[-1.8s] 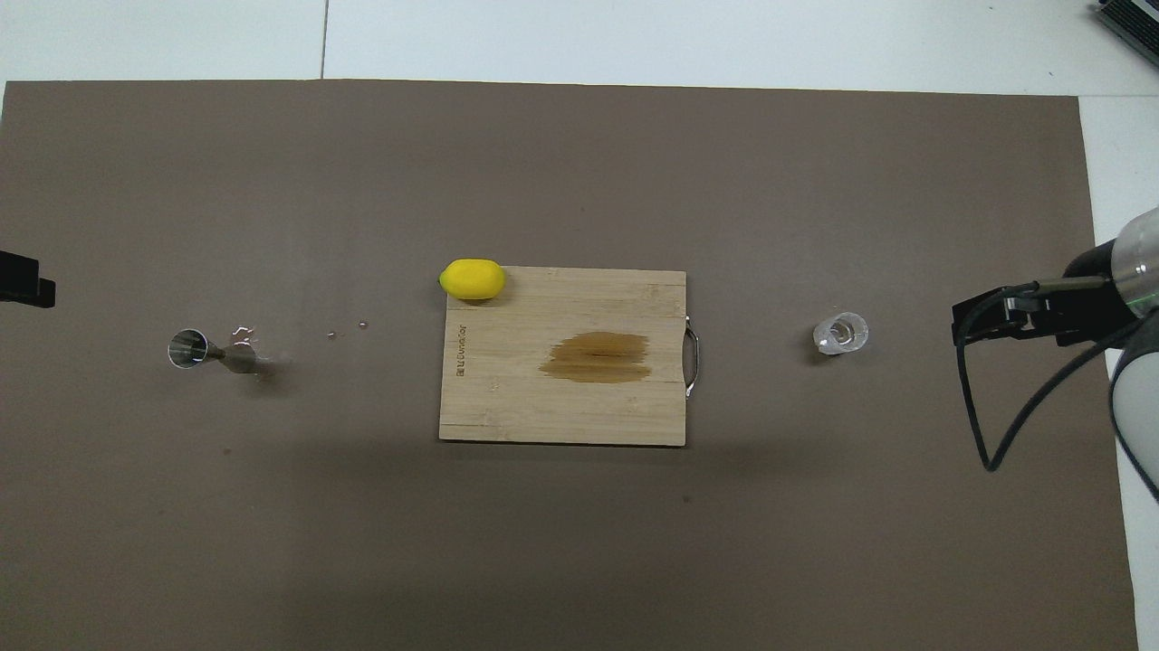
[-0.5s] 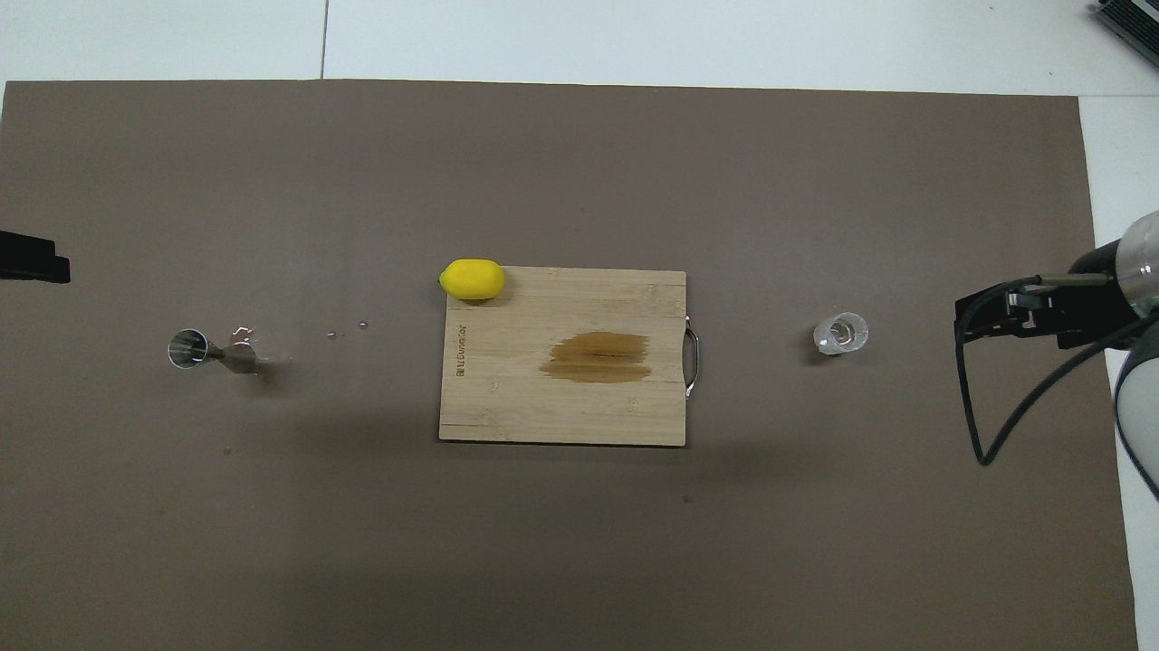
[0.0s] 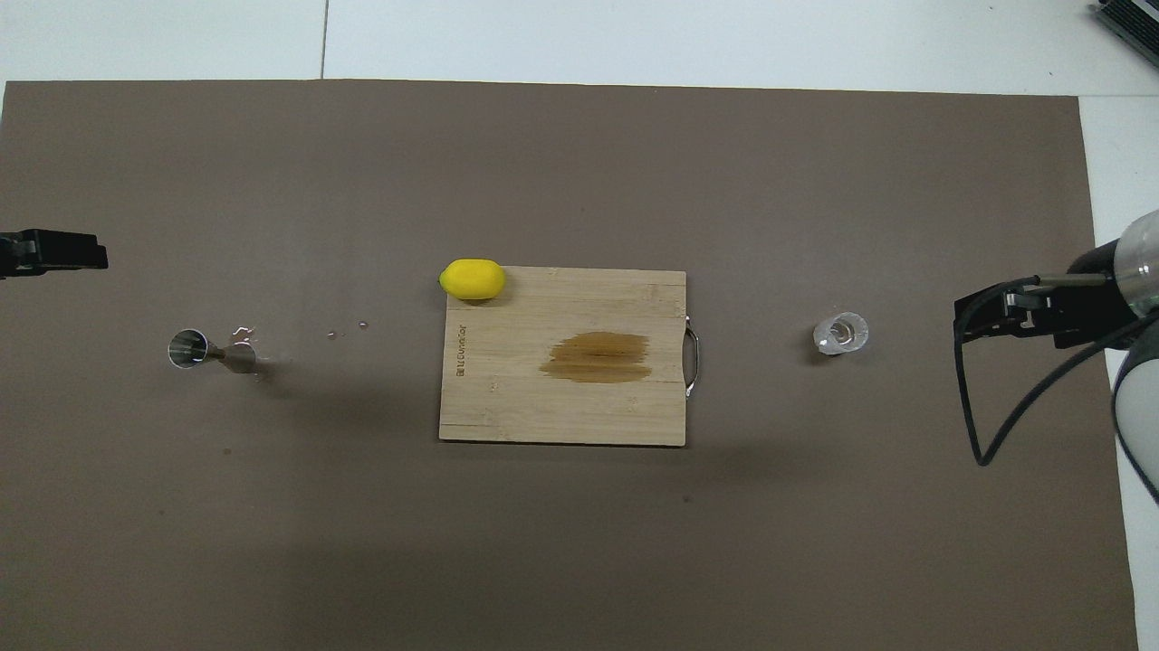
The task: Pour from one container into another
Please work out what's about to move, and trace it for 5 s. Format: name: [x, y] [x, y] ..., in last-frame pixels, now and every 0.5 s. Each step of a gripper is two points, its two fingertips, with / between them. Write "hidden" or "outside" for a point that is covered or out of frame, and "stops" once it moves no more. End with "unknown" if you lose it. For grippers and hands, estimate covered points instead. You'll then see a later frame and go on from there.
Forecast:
robot's left gripper: [93, 255]/outside [78, 233]/outside [113, 250]/[26, 272] [153, 277]/[70, 302] [111, 285]/[51, 290] [111, 295]/[76, 265] [98, 363]/[92, 304] [155, 397]/[143, 328] [168, 390]/[149, 325] [182, 386]/[164, 322] [199, 385]/[182, 322]
robot's right gripper: [1055, 336]/[961, 332] [1056, 339]/[958, 334] [1046, 337]/[954, 333] [1043, 337]/[951, 333] [1044, 342]/[946, 335] [1043, 344]/[946, 334] [1041, 347]/[945, 335] stops

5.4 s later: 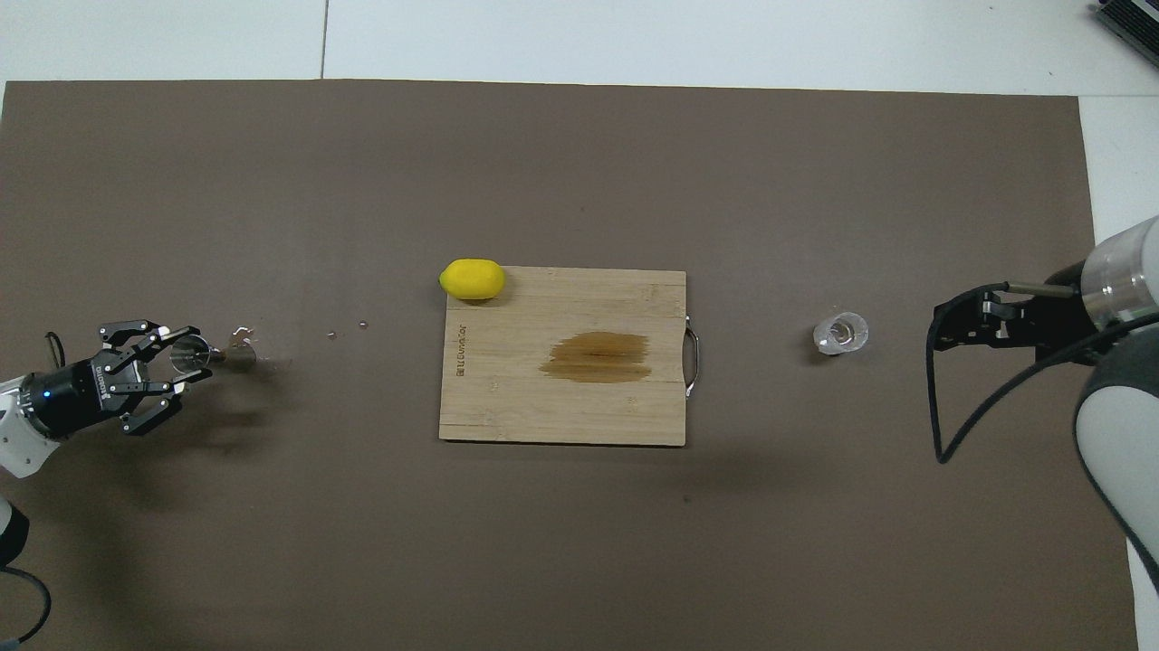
metal jigger: [210, 353] [221, 348] [296, 335] [385, 344] [485, 358] [576, 342] [592, 335] [608, 351] stops
robot's left gripper: [203, 372]/[191, 329] [207, 362]/[198, 327] [282, 348]/[278, 309] [375, 360]/[376, 319] [501, 376]/[499, 335] [596, 351]/[583, 315] [623, 354]/[607, 319] [623, 368]/[599, 317] [591, 376]/[563, 315] [528, 401]/[505, 338] [410, 444]/[402, 378]
robot's right gripper: [1036, 355]/[941, 340] [1036, 354]/[941, 339] [1036, 354]/[941, 339] [1041, 352]/[947, 336] [1034, 364]/[950, 321] [975, 361]/[927, 293] [908, 347]/[888, 280] [890, 368]/[876, 305] [882, 372]/[867, 311] [864, 368]/[850, 309] [857, 368]/[844, 311]

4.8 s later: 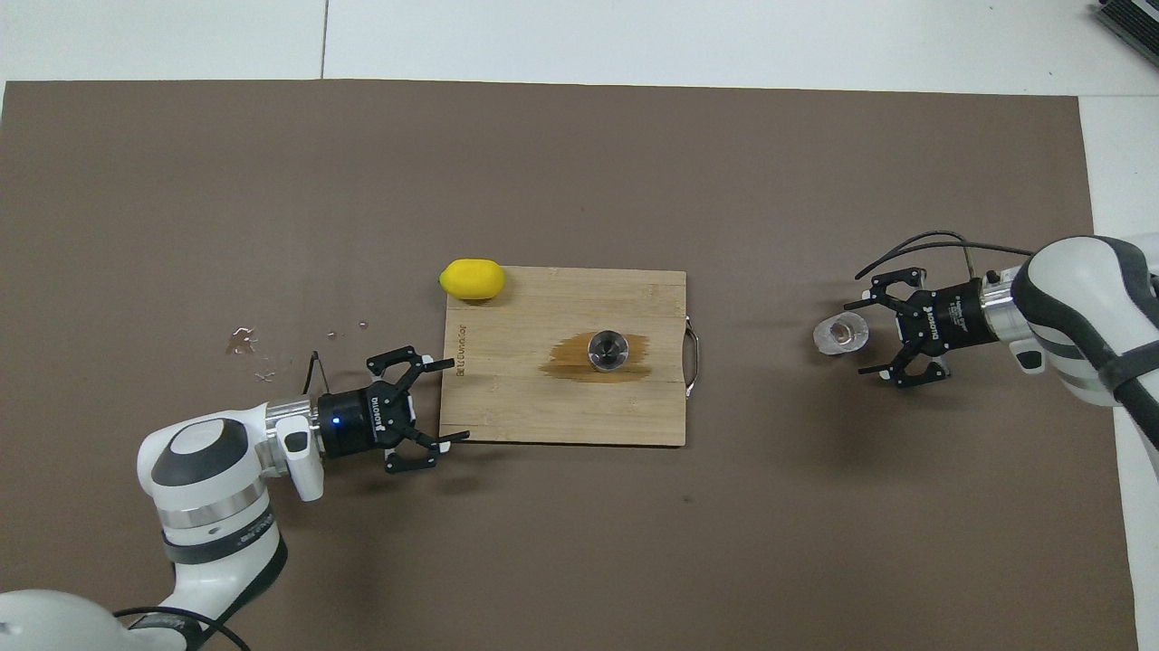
small clear glass: [840, 335] [840, 335] [840, 333] [839, 330] [808, 320] [741, 314] [686, 316] [658, 325] hidden hidden hidden
robot's left gripper: [469, 426]/[454, 361] [336, 466]/[335, 399] [229, 461]/[239, 390] [81, 452]/[103, 372] [87, 428]/[107, 342] [93, 435]/[76, 350] [148, 422]/[78, 371] [155, 399]/[66, 369] [124, 378]/[30, 355] [95, 369]/outside [122, 346]/[20, 350]
robot's right gripper: [859, 369]/[845, 311] [848, 367]/[834, 310] [845, 364]/[832, 309] [836, 352]/[828, 319] [812, 338]/[805, 303] [732, 334]/[725, 296] [682, 340]/[674, 301] [663, 345]/[652, 306] [654, 345]/[638, 309] stops

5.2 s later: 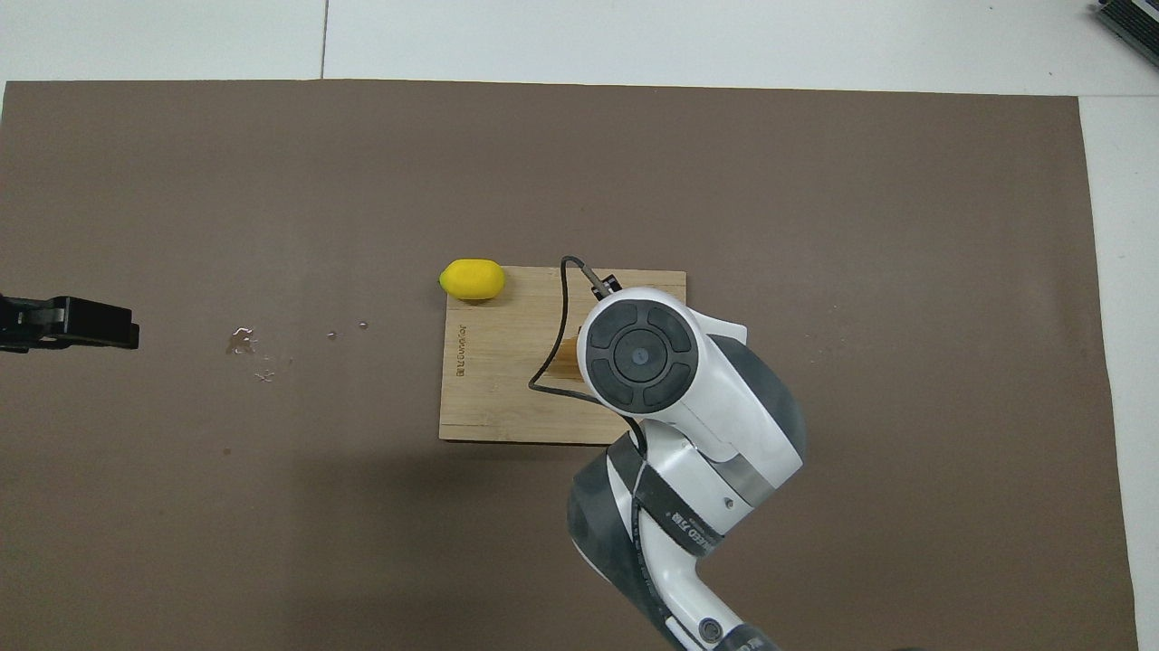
small clear glass: hidden hidden hidden hidden [675, 304] [736, 314] [822, 336] [850, 339] stops
robot's left gripper: [125, 334]/[22, 339] [165, 300]/[67, 300] [157, 300]/[59, 301] [132, 299]/[33, 305] [131, 299]/[31, 304] [116, 299]/[16, 305] stops
robot's right gripper: [650, 350]/[628, 317] [650, 349]/[628, 316] [640, 355]/[622, 320] [645, 344]/[632, 306] [667, 328]/[660, 289] [741, 338]/[736, 302] [825, 359]/[817, 324] [845, 359]/[836, 326] [849, 359]/[839, 326] [875, 369]/[856, 310] [921, 367]/[886, 308]

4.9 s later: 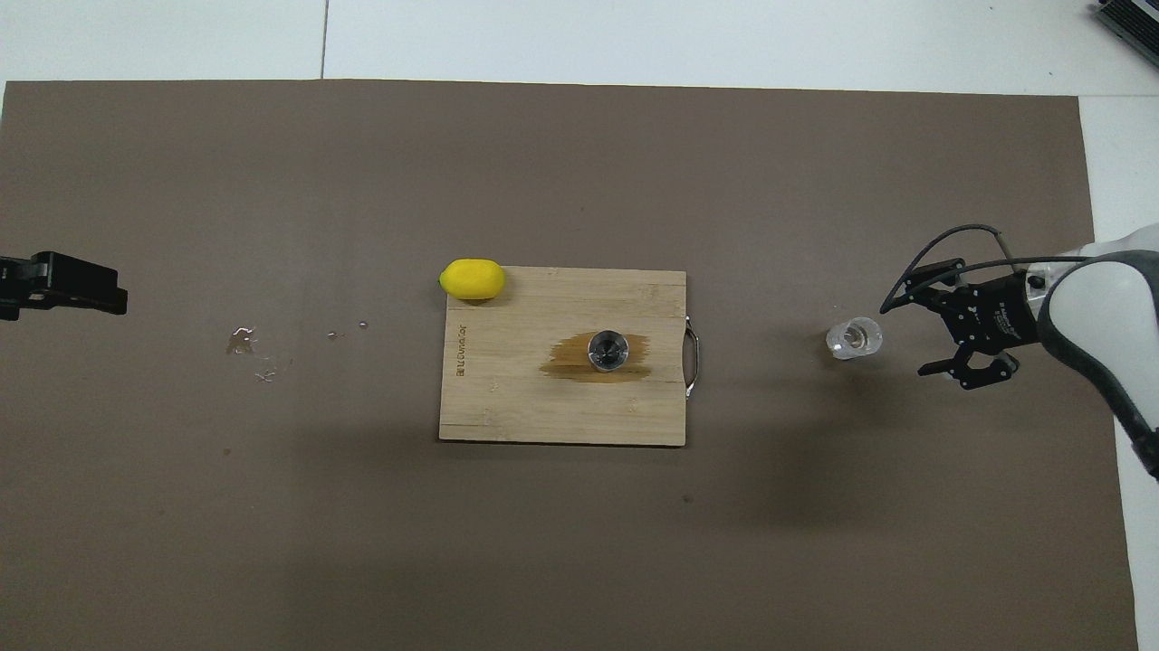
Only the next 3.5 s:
robot's right gripper: [918, 367]/[885, 308] [924, 357]/[866, 313] [988, 321]/[903, 297] [1050, 298]/[953, 278] [1064, 332]/[963, 321] [1063, 322]/[962, 311] stops

